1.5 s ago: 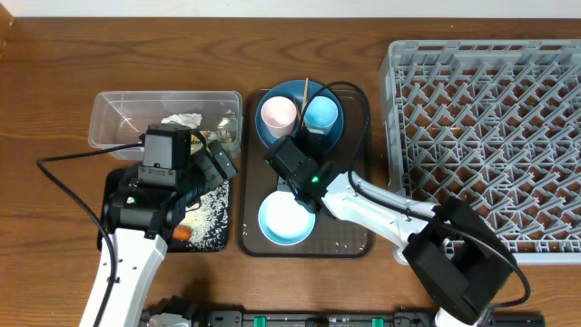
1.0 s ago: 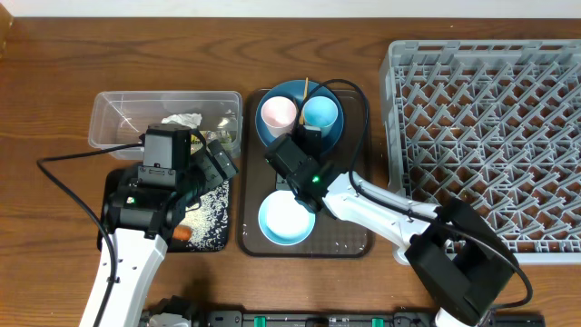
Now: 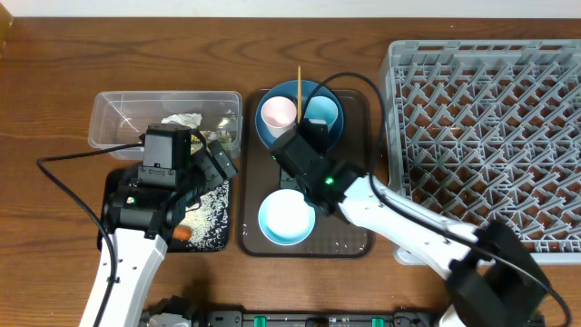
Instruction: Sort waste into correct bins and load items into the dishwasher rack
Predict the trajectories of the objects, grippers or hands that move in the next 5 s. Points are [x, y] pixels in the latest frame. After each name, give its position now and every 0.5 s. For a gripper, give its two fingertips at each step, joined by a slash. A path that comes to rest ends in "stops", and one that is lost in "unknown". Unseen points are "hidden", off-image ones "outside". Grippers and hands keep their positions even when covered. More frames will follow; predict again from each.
wooden chopstick: [299, 113] [336, 115] [374, 117] [411, 119] [427, 119] [415, 132] [410, 137] [407, 144] [406, 148] hidden [406, 148]
robot's right gripper: [297, 162]/[298, 162] [315, 166]/[316, 166] [380, 174]/[381, 174] [418, 174]/[419, 174] [428, 170]/[430, 170] [418, 170]/[419, 170] [408, 168]/[416, 167] [413, 179]/[426, 177] [376, 140]/[396, 139] [317, 151]/[339, 146] [301, 163]/[320, 158]

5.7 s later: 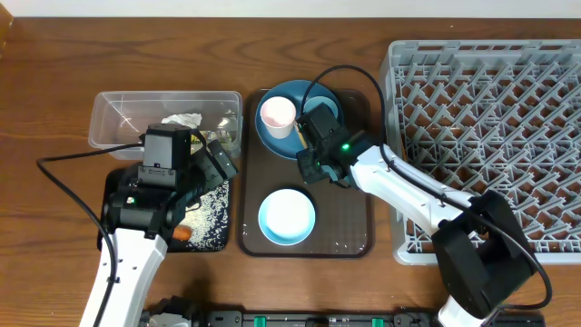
wooden chopstick: [303, 141] [315, 126] [339, 116] [398, 126] hidden hidden hidden hidden hidden hidden hidden
robot's right gripper: [310, 163]/[312, 163] [316, 161]/[316, 161] [352, 155]/[353, 154] [410, 162]/[410, 162] [416, 176]/[417, 176] [407, 179]/[425, 178] [406, 179]/[425, 178] [382, 162]/[401, 162] [340, 175]/[380, 174] [346, 184]/[346, 184] [311, 195]/[328, 191]

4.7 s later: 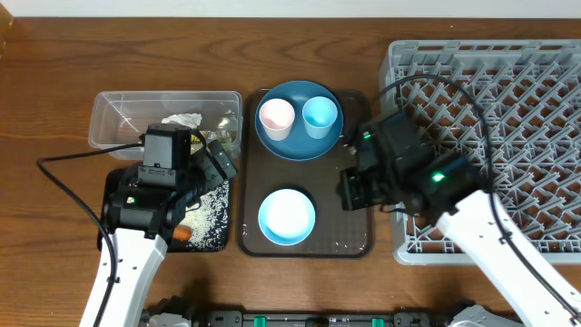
light blue bowl: [287, 217] [287, 213] [287, 208] [296, 200] hidden [517, 37] [564, 48] [544, 64] [516, 66] [495, 68] [483, 74]
robot's right gripper: [335, 190]/[336, 190] [305, 199]/[320, 195] [311, 200]/[311, 200] [318, 194]/[318, 194] [412, 108]/[412, 108] [551, 47]/[551, 47] outside [557, 63]/[557, 63] [519, 58]/[521, 57] [483, 73]/[490, 69] [431, 75]/[449, 60]

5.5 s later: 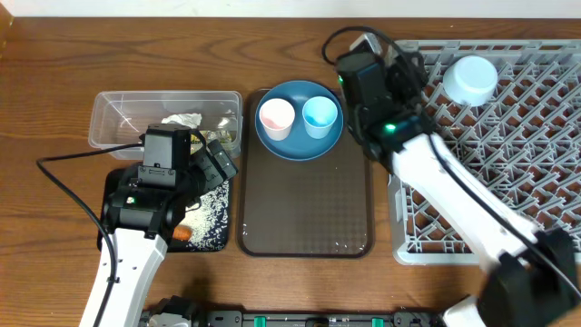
dark blue plate: [300, 120] [300, 120] [300, 120] [300, 120] [300, 120] [300, 120] [300, 120] [334, 141] [331, 159] [316, 178] [313, 182]
pale pink cup: [277, 119] [277, 119] [277, 119] [277, 119] [277, 119] hidden hidden [347, 134] [341, 149] [332, 172] [331, 177]
light blue cup: [320, 117] [320, 117] [320, 117] [320, 117] [320, 117] [320, 117] [320, 117] [350, 158] [315, 162] [301, 180] [297, 183]
robot's left gripper: [188, 183]/[224, 157] [188, 183]/[224, 156] [188, 183]/[224, 156] [212, 181]/[245, 152] [240, 175]/[279, 154] [262, 162]/[301, 144] [283, 164]/[303, 153] [294, 165]/[295, 164] [290, 181]/[290, 181] [262, 194]/[273, 191] [261, 192]/[283, 193]
robot's right gripper: [391, 78]/[415, 61] [332, 157]/[373, 137] [335, 165]/[378, 151] [390, 162]/[441, 159] stops

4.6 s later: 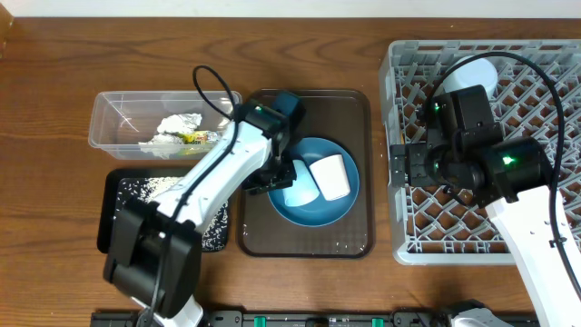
robot's left gripper: [258, 192]/[276, 188] [264, 192]/[288, 196] [281, 201]/[303, 220] [278, 188]/[298, 205] [279, 177]/[292, 186] [283, 177]/[292, 183] [284, 175]/[293, 181] [275, 170]/[283, 173] [289, 202]/[291, 202] [292, 202]/[293, 202] [289, 184]/[291, 184]

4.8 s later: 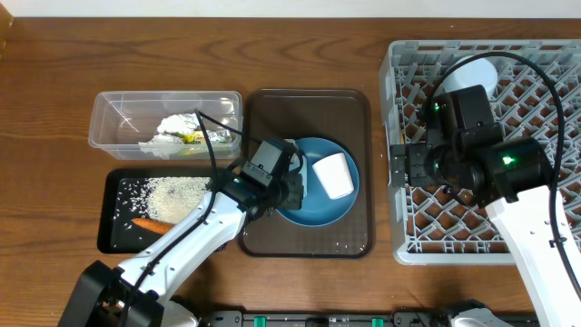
light blue cup: [290, 176] [294, 170] [296, 166] [297, 164] [299, 160] [299, 156] [299, 156] [300, 156] [297, 157] [288, 143] [284, 127]
robot's left gripper: [292, 189]/[293, 189] [291, 178]/[292, 178] [294, 162]/[296, 162] [299, 152]/[302, 152] [304, 148]/[307, 148] [307, 137]/[313, 138] [267, 139]/[285, 136] [269, 158]/[285, 155] [279, 157]/[281, 157] [267, 143]/[268, 143] [260, 132]/[260, 131]

